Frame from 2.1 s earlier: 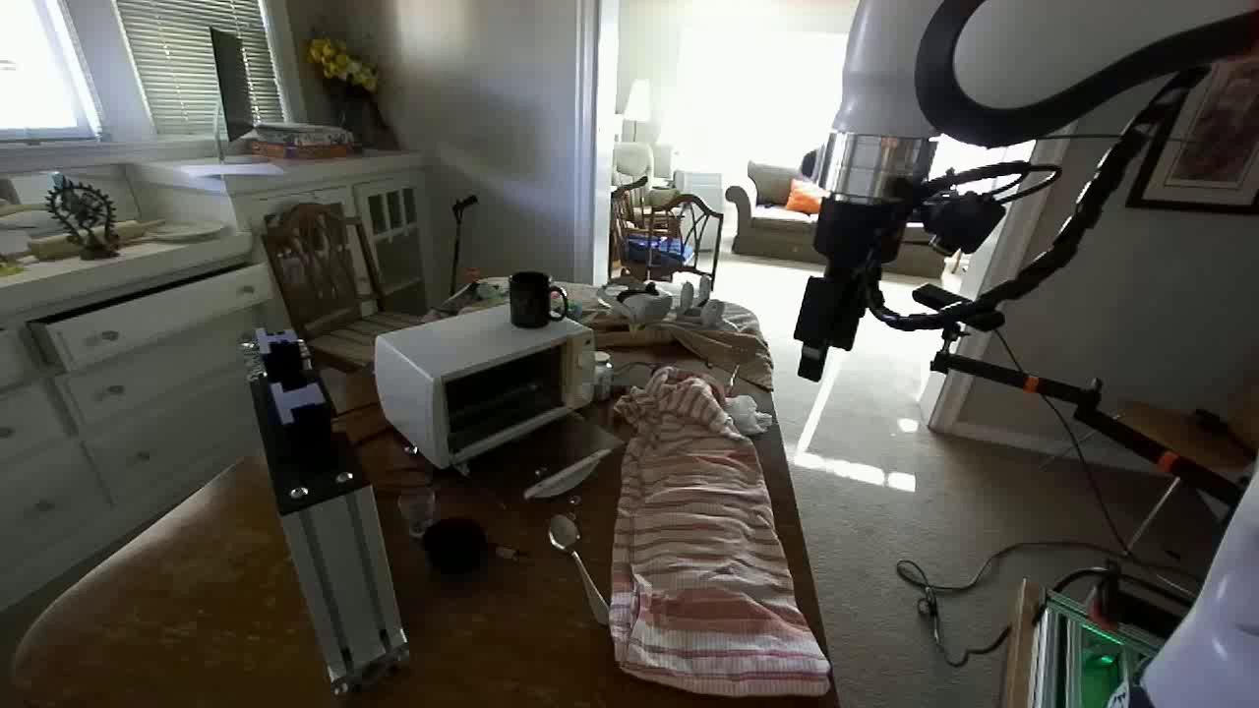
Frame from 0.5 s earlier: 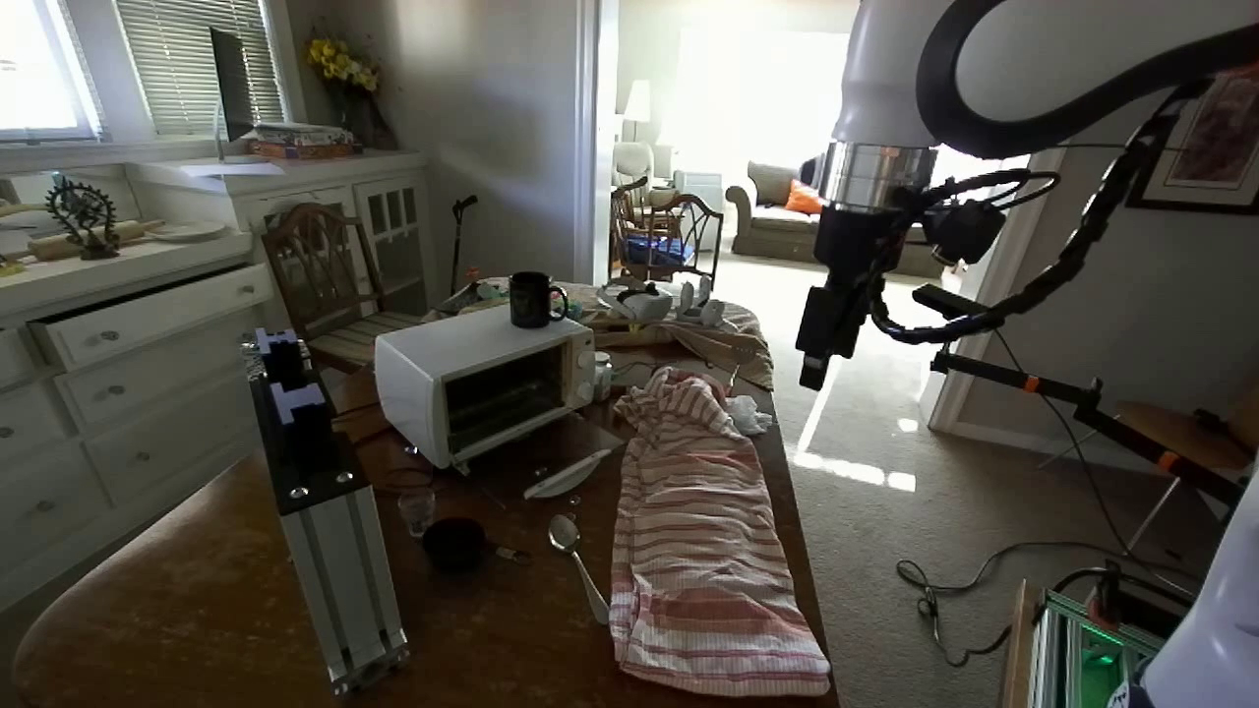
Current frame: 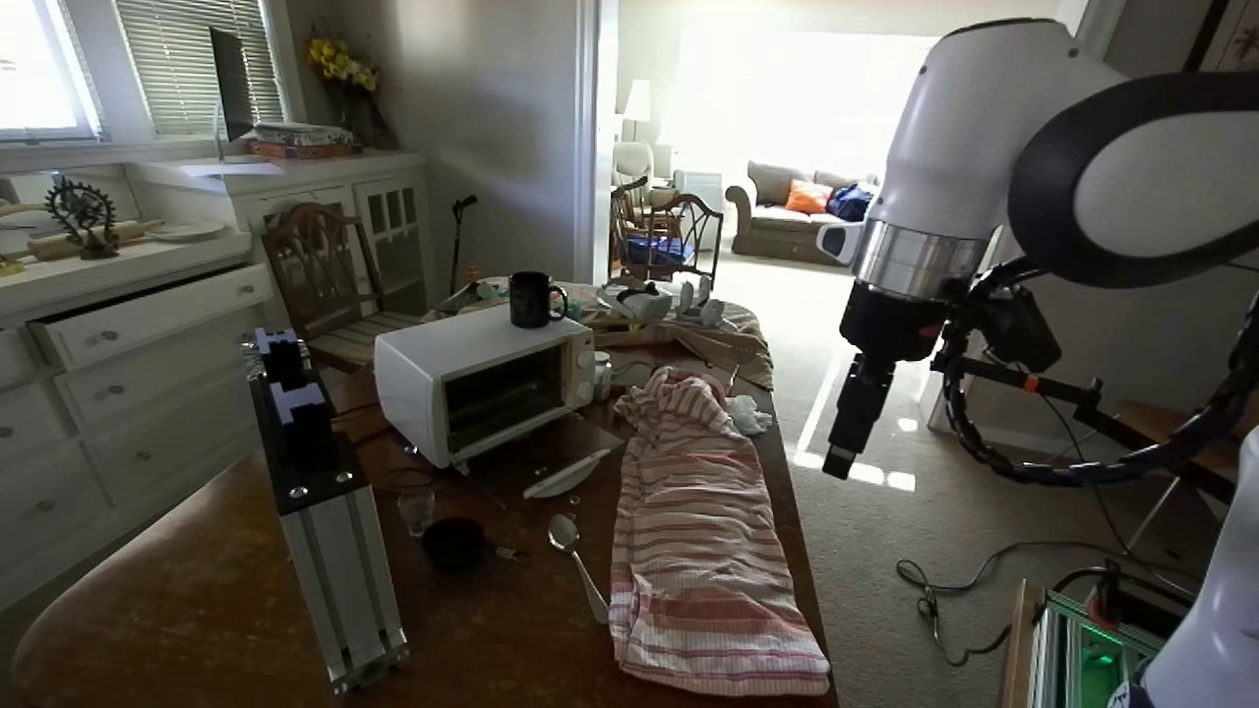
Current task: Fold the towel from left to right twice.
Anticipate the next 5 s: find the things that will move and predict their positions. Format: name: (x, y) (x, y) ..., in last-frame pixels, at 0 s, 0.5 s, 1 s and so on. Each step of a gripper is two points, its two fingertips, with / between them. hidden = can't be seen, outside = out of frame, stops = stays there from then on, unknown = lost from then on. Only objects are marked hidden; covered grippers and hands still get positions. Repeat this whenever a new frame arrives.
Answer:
gripper: (848, 426)/(834, 471) (825, 410)/(818, 459) (824, 419)/(817, 469) (787, 453)/(780, 509) (742, 472)/(731, 531) (743, 505)/(735, 566) (742, 515)/(734, 577) (725, 576)/(723, 651) (747, 601)/(751, 680) (772, 627)/(781, 706) (777, 625)/(785, 705)

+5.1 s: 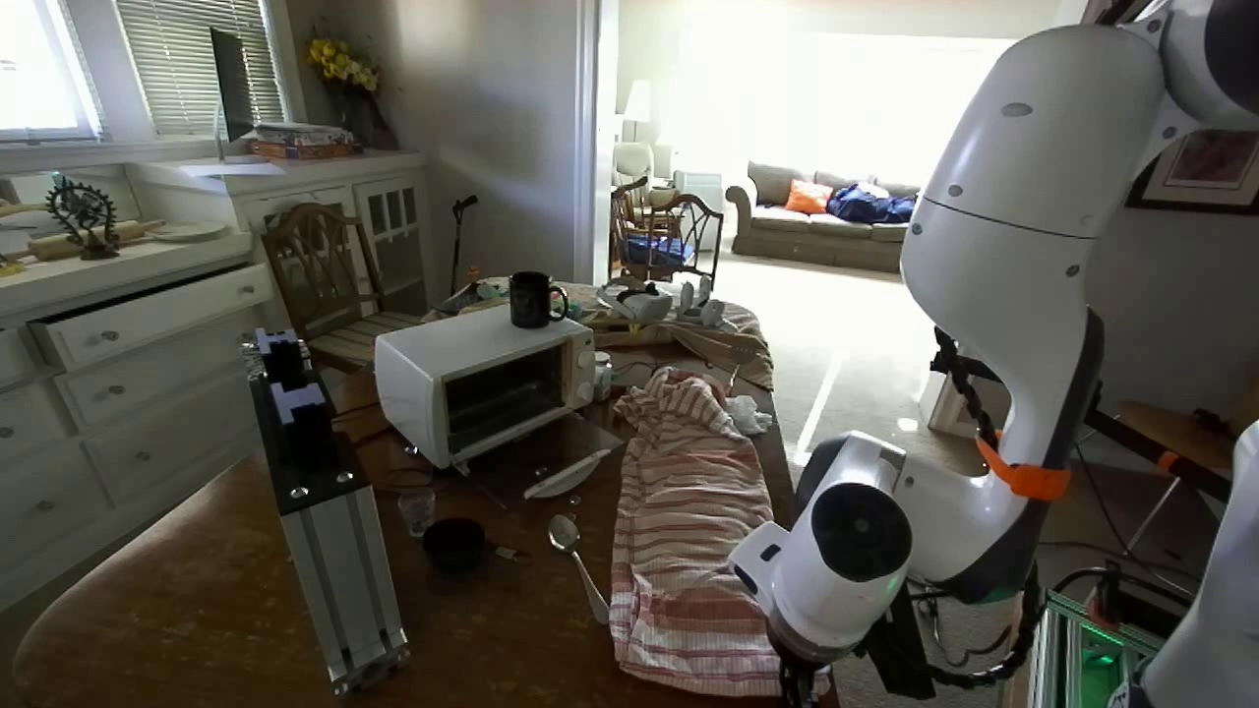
pink and white striped towel: (700, 539) (699, 539) (696, 539) (684, 538) (672, 537) (646, 529) (629, 504) (636, 493) (655, 504) (652, 480) (663, 458)
gripper: (777, 625)/(784, 705) (768, 639)/(771, 698) (756, 662)/(756, 676) (749, 662)/(749, 672) (720, 673)/(719, 683) (662, 619)/(661, 628) (608, 534)/(607, 543) (648, 461)/(645, 467) (665, 468)/(661, 473) (646, 417)/(642, 420) (681, 387)/(678, 390)

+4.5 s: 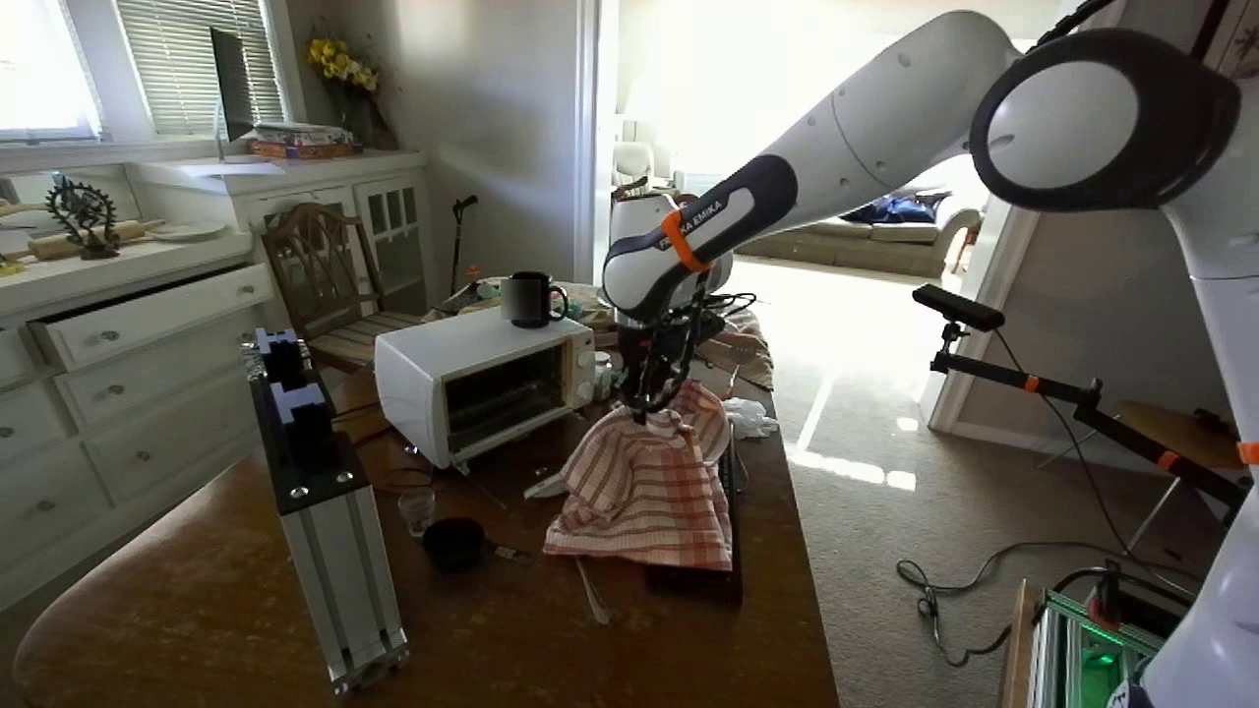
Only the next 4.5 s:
pink and white striped towel: (651, 482) (662, 460) (669, 446) (669, 446) (669, 445) (669, 439) stops
gripper: (646, 420)/(642, 423) (678, 388)/(674, 391) (700, 380)/(696, 383) (697, 391)/(693, 394) (696, 389)/(692, 392) (692, 390)/(688, 393) (696, 370)/(681, 380) (699, 330)/(667, 349) (705, 289)/(677, 312) (730, 260)/(704, 284)

